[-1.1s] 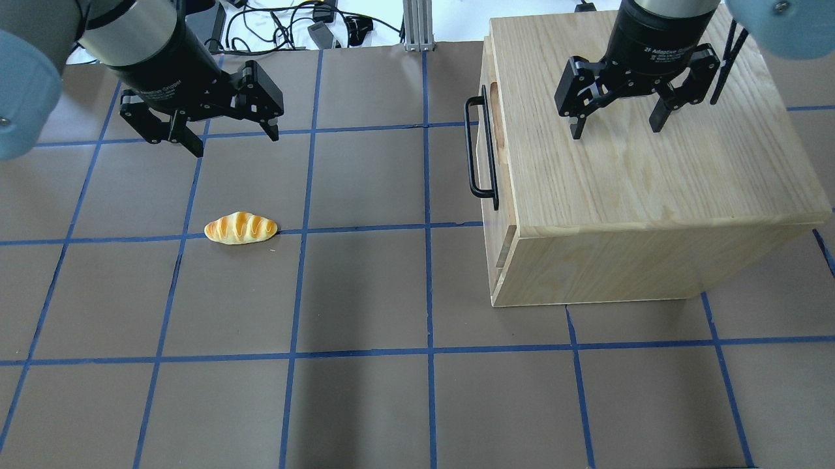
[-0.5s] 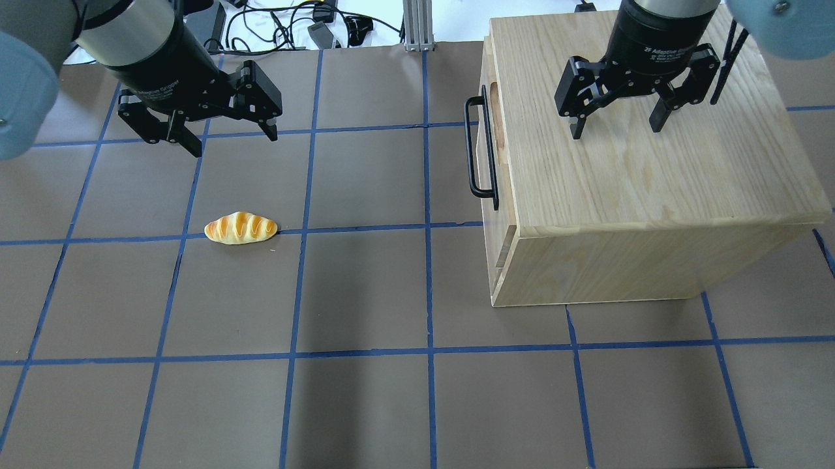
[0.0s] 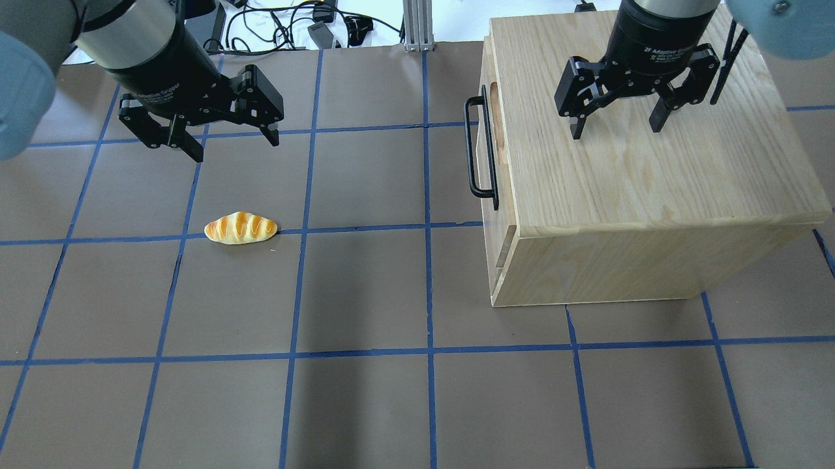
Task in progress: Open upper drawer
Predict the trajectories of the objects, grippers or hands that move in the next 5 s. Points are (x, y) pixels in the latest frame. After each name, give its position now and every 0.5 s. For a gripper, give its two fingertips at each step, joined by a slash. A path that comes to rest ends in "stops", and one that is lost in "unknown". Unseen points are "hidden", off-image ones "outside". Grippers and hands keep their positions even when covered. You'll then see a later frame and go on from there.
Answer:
wooden upper drawer with black handle: (583, 152) (583, 152) (583, 152) (583, 152) (583, 152) (583, 152) (582, 152) (579, 152) (552, 153) (495, 155) (443, 157)
robot's left gripper: (205, 156)/(274, 141) (209, 159)/(277, 144) (257, 159)/(320, 140) (356, 144)/(410, 120) (407, 150)/(457, 127) (422, 162)/(472, 141) (428, 161)/(479, 139) (428, 164)/(478, 146) (401, 169)/(451, 157) (337, 166)/(384, 149) (272, 173)/(320, 154)

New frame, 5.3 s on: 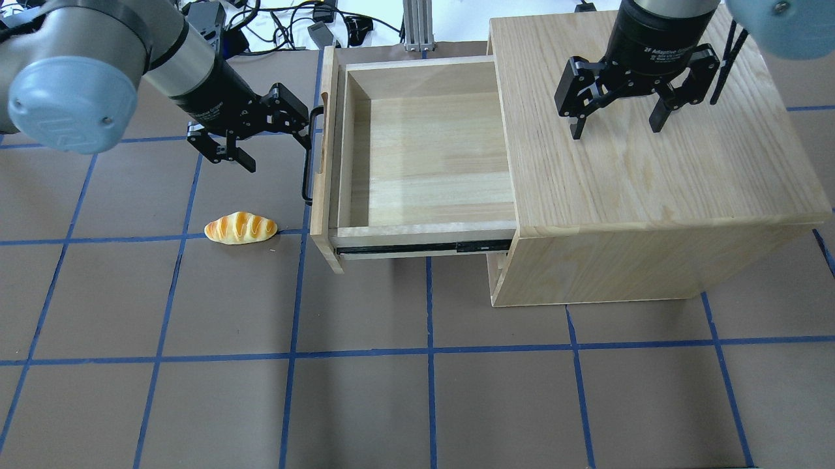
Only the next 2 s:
robot's left gripper: (255, 167)/(306, 146) (209, 176)/(272, 158) (182, 186)/(250, 177) (172, 150)/(240, 145) (174, 149)/(241, 144)

